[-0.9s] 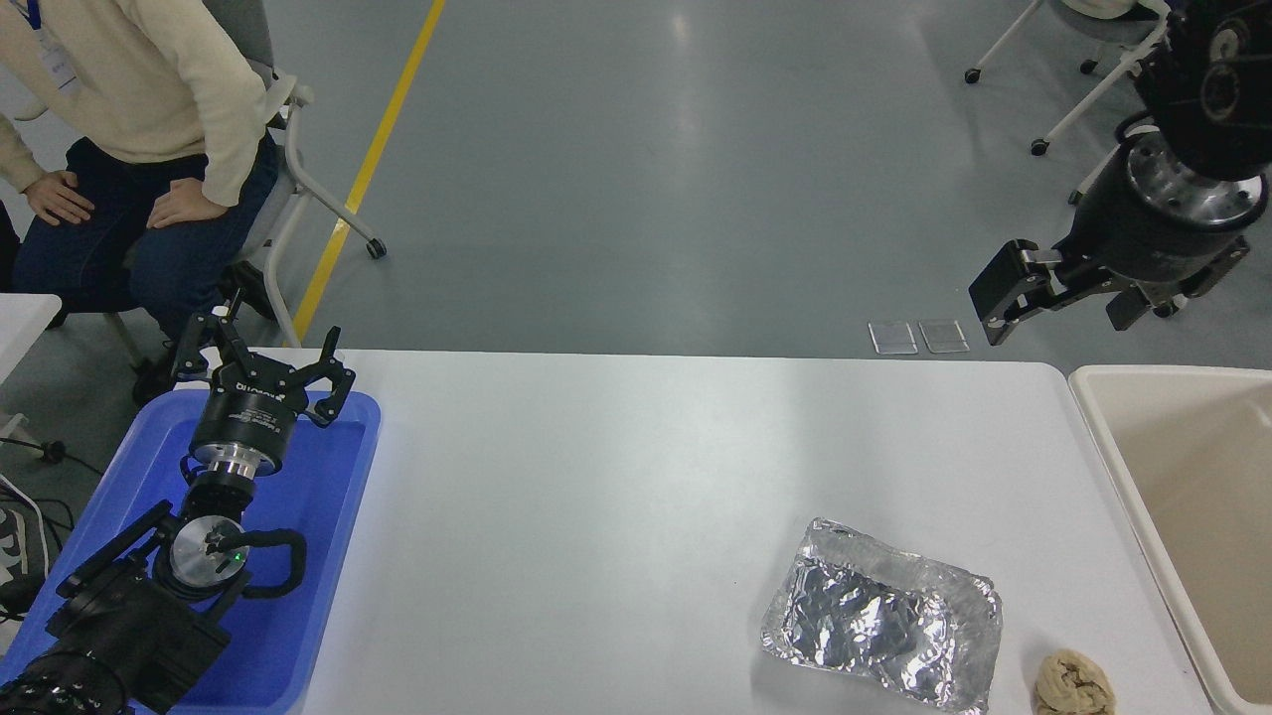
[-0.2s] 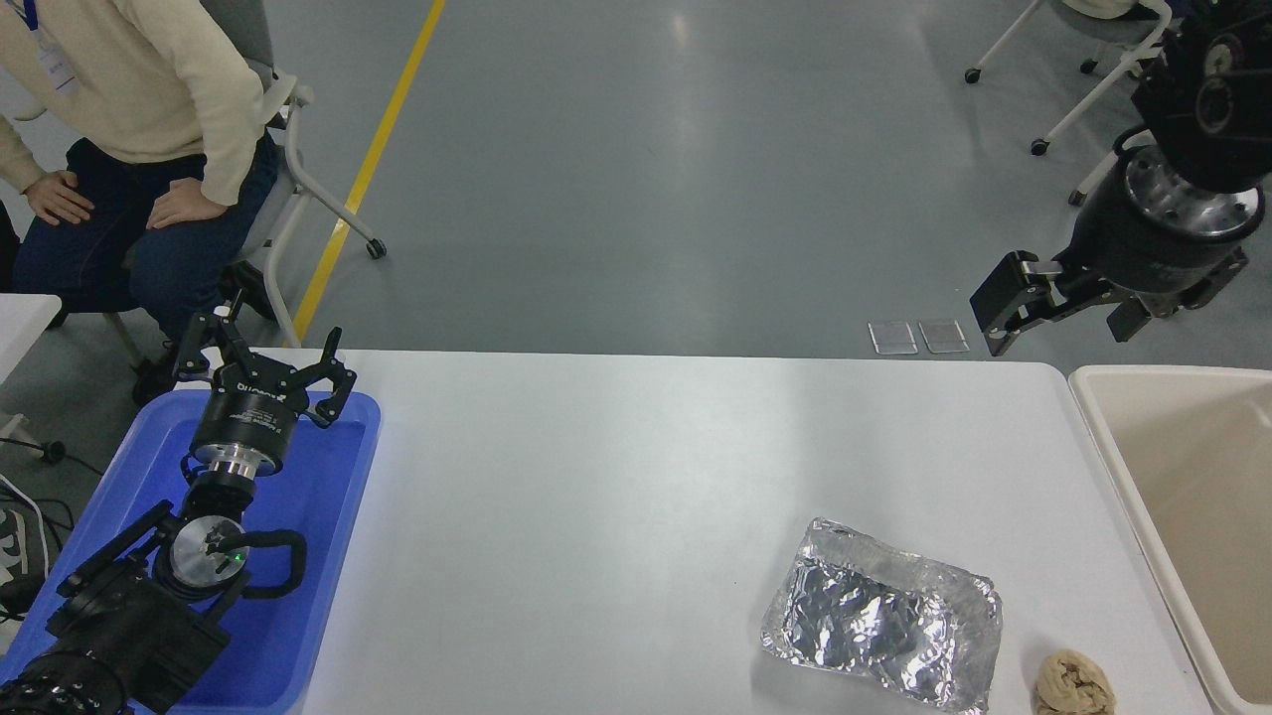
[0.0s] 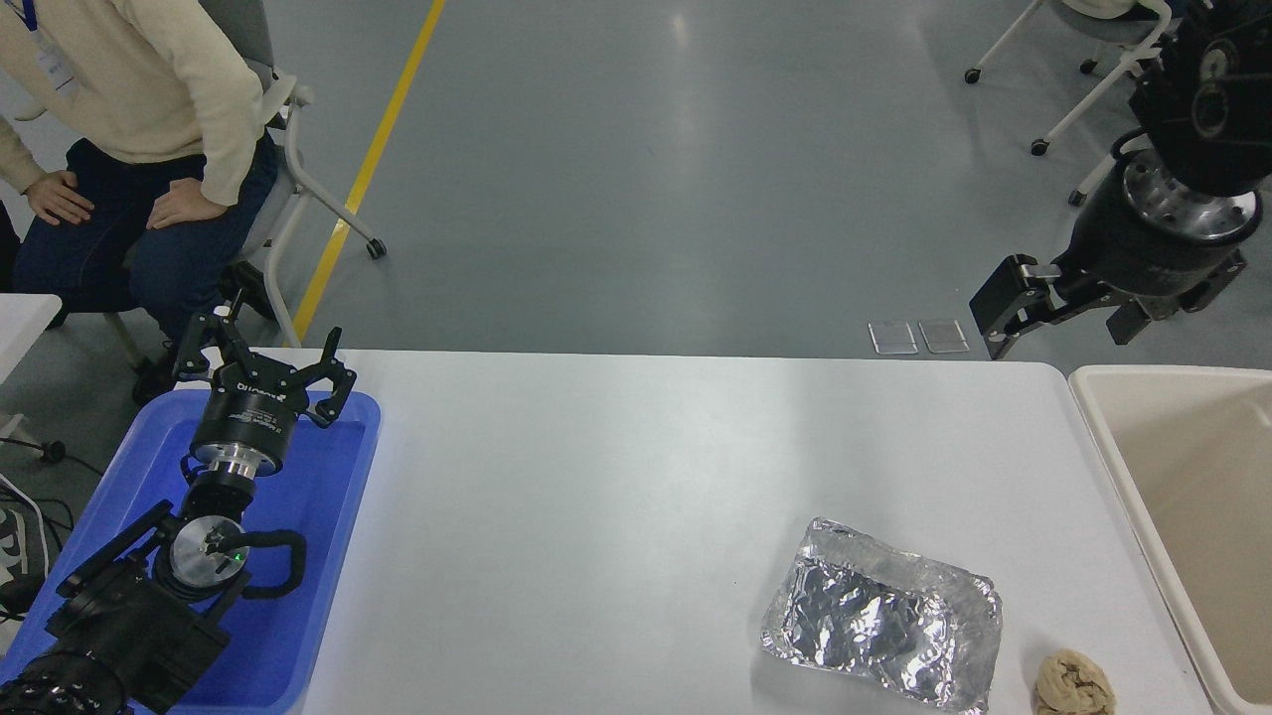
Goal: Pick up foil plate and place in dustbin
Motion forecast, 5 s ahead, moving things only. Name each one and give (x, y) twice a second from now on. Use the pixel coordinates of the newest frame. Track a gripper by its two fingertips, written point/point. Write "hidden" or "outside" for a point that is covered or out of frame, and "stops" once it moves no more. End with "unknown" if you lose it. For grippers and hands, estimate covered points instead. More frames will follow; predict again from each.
aluminum foil tray: (882, 616) (882, 616) (882, 616) (882, 616) (882, 616) (882, 616) (881, 617) (883, 623) (881, 636) (863, 605) (860, 480)
robot's right gripper: (1000, 344)/(1115, 331) (1001, 348)/(1116, 336) (982, 391)/(1092, 383) (963, 477)/(1065, 484) (955, 539)/(1041, 562) (946, 601)/(1027, 627) (944, 630)/(1021, 657) (979, 662)/(979, 662) (978, 681)/(978, 681) (965, 647)/(965, 647) (962, 480)/(962, 480)

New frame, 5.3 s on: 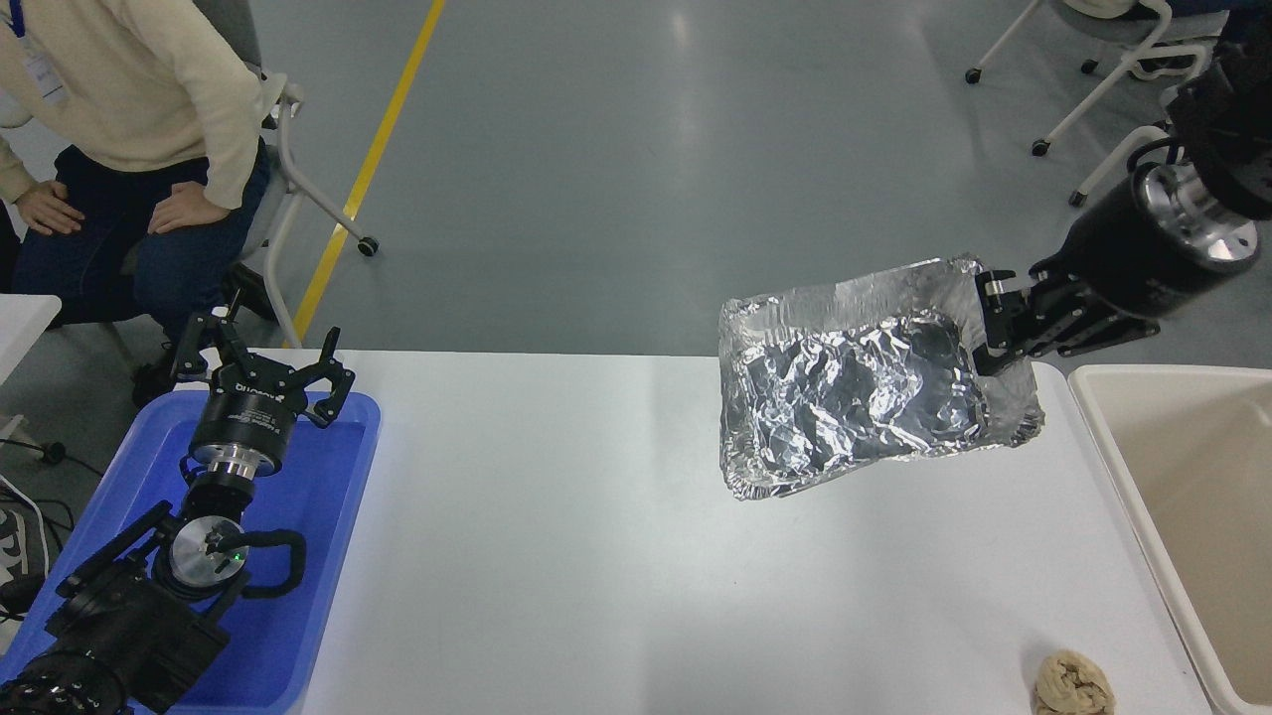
aluminum foil tray: (872, 377) (944, 308) (1099, 314) (1227, 390) (1257, 423) (1270, 450) (1259, 501) (1222, 616) hidden hidden hidden
robot's right gripper: (982, 379)/(982, 379) (1002, 303)/(1002, 303) (1238, 308)/(1238, 308) outside outside outside outside outside outside (1164, 505)/(1266, 542) (1086, 500)/(1197, 514)

